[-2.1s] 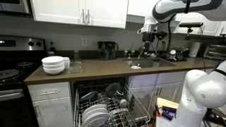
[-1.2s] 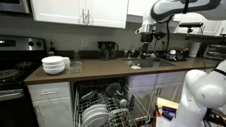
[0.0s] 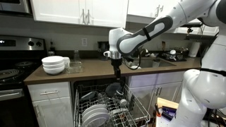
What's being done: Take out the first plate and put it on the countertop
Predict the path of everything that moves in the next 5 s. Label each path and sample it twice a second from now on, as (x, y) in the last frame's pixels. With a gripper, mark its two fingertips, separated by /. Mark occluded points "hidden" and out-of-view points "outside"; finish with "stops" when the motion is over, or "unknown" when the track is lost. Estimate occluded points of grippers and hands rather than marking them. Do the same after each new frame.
gripper: (116, 75)/(118, 82) (115, 78)/(117, 84) (106, 86)/(108, 94) (101, 92)/(103, 100) (97, 93)/(100, 101) (96, 94)/(99, 101) (94, 97)/(96, 105) (92, 100)/(94, 107) (92, 102)/(94, 108) (94, 103)/(95, 106) (96, 101)/(97, 106)

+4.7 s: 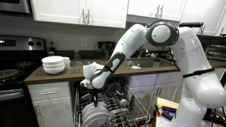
white plate: (94, 111) (94, 111) (94, 110) (93, 110) (95, 104) (97, 94) (98, 87) (98, 82) (98, 78) (97, 74) (99, 71)
gripper: (95, 102)/(96, 106) (96, 102)/(97, 106) (96, 104)/(96, 105) (95, 105)/(95, 105) (97, 99)/(97, 99) (100, 89)/(100, 89) (100, 82)/(100, 82) (101, 76)/(102, 77) (101, 76)/(102, 76) (100, 71)/(100, 72) (102, 69)/(102, 70)

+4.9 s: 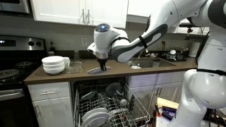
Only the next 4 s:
gripper: (102, 69)/(102, 70) (103, 70)/(103, 70) (103, 70)/(104, 71) (104, 70)/(104, 71) (103, 69)/(103, 70) (103, 71)/(103, 73) (103, 72)/(103, 75) (101, 72)/(102, 80) (99, 73)/(100, 83)

